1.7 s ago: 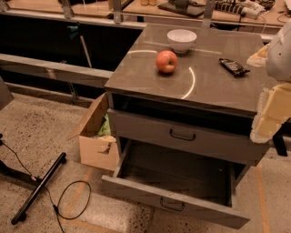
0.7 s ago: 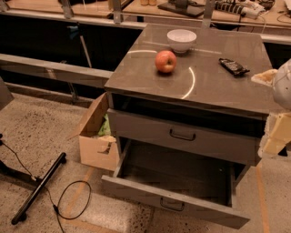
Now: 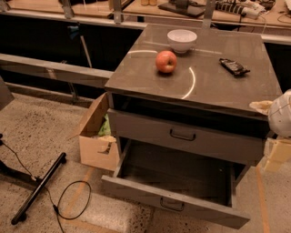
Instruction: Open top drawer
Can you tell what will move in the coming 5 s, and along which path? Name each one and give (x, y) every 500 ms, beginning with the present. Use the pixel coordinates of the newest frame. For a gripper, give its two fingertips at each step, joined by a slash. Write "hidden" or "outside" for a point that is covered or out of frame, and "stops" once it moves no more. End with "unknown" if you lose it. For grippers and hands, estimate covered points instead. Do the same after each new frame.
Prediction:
gray top drawer: (187, 128) (187, 128) (187, 128) (187, 128) (187, 128) (187, 128) (187, 128) (187, 129) (187, 130) (186, 138) (185, 140)
robot gripper: (250, 105)/(261, 172) (250, 107)/(260, 175) (244, 115)/(254, 181) (235, 123)/(244, 187) (226, 127)/(232, 187) (223, 128)/(227, 181) (220, 128)/(221, 174) (218, 129)/(217, 166) (217, 132)/(216, 154) (221, 150)/(222, 161) (225, 152)/(226, 159)

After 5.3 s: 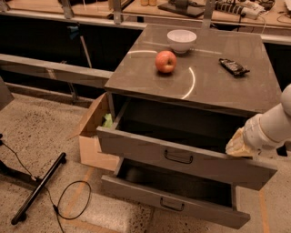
gray top drawer: (186, 139) (186, 139) (186, 139) (186, 139) (186, 139) (186, 139) (186, 139) (185, 140) (185, 144) (184, 150) (182, 158)
robot gripper: (226, 149)/(226, 152) (223, 131)/(225, 149) (222, 127)/(223, 139) (222, 132)/(222, 136) (219, 136)/(220, 139) (216, 141)/(216, 145) (212, 146)/(213, 150) (214, 150)/(215, 154) (220, 159)/(222, 162) (227, 171)/(230, 175) (236, 189)/(239, 193)

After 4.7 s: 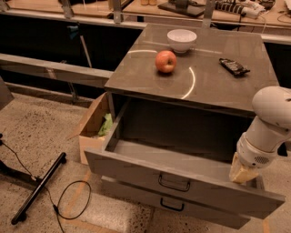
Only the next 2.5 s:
gray top drawer: (183, 153) (182, 160) (181, 165) stops
robot gripper: (230, 177)/(232, 181) (239, 195)/(242, 199) (246, 211)/(249, 215) (244, 202)/(247, 206) (254, 184)/(257, 188) (271, 161)/(274, 165)

